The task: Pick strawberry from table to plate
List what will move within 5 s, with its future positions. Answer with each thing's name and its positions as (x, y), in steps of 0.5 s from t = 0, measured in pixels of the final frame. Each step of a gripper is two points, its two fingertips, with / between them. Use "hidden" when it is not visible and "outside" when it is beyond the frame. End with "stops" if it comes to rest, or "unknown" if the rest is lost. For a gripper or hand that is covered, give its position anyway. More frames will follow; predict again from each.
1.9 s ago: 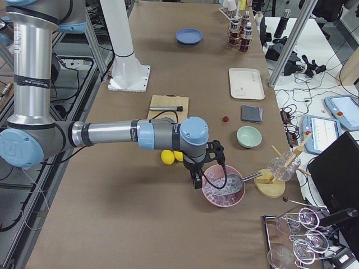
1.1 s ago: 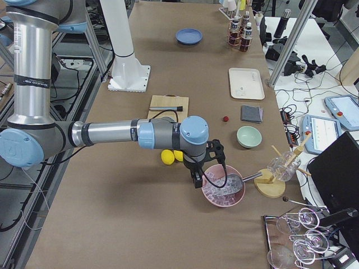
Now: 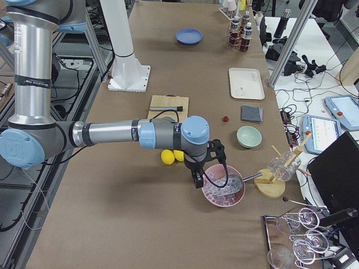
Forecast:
blue plate: (189, 36) (189, 36) (189, 36) (189, 36) (189, 36) (189, 36) (189, 36) (189, 36) (188, 37) (191, 43) (195, 53)
robot's left gripper: outside outside outside outside/(187, 1) (189, 11)/(187, 15) (192, 25)/(190, 30) (191, 29)/(190, 32) (191, 31)/(190, 34) (189, 33)/(189, 34) (191, 36)/(191, 36) (193, 50)/(193, 50)
robot's right gripper: (192, 165)/(197, 184) (192, 164)/(198, 183) (191, 164)/(197, 183) (189, 164)/(194, 183) (187, 161)/(192, 181) (187, 159)/(193, 178) (187, 159)/(193, 178) (187, 159)/(193, 178) (188, 158)/(194, 177) (204, 141)/(210, 158) (214, 115)/(219, 129)

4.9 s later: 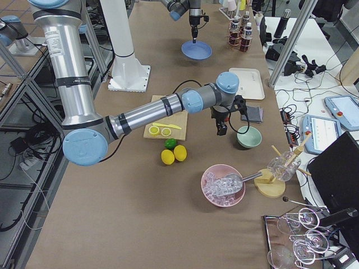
blue plate: (196, 50) (192, 65) (188, 75) (185, 78) stops
red strawberry: (225, 119) hidden hidden (225, 119) (225, 119) (225, 119) (218, 111) (205, 97) (192, 82) (186, 78) (185, 81)
robot's left gripper: (193, 45)/(193, 45) (189, 63)/(189, 63) (185, 67)/(185, 67) (181, 70)/(181, 70) (180, 69)/(181, 70) (180, 67)/(182, 70) (182, 62)/(184, 65) (199, 46)/(200, 49) (205, 38)/(207, 41) stops
robot's right gripper: (213, 119)/(219, 134) (218, 110)/(223, 123) (220, 110)/(224, 121) (223, 113)/(227, 122) (224, 114)/(228, 123) (225, 117)/(227, 122) (226, 108)/(227, 112) (206, 82)/(206, 86) (189, 74)/(189, 77) (186, 77)/(186, 80) (186, 78)/(186, 82)

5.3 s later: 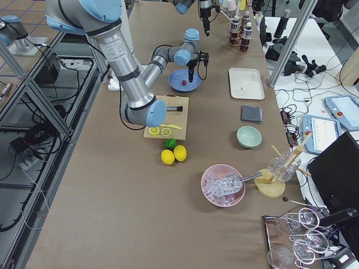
robot's left gripper: (205, 35)/(207, 38) (209, 19)/(209, 23) (205, 3)/(203, 6) outside outside stops
robot's right gripper: (191, 74)/(191, 83) (211, 87)/(213, 98) (213, 131)/(219, 147) (201, 163)/(208, 181) stops

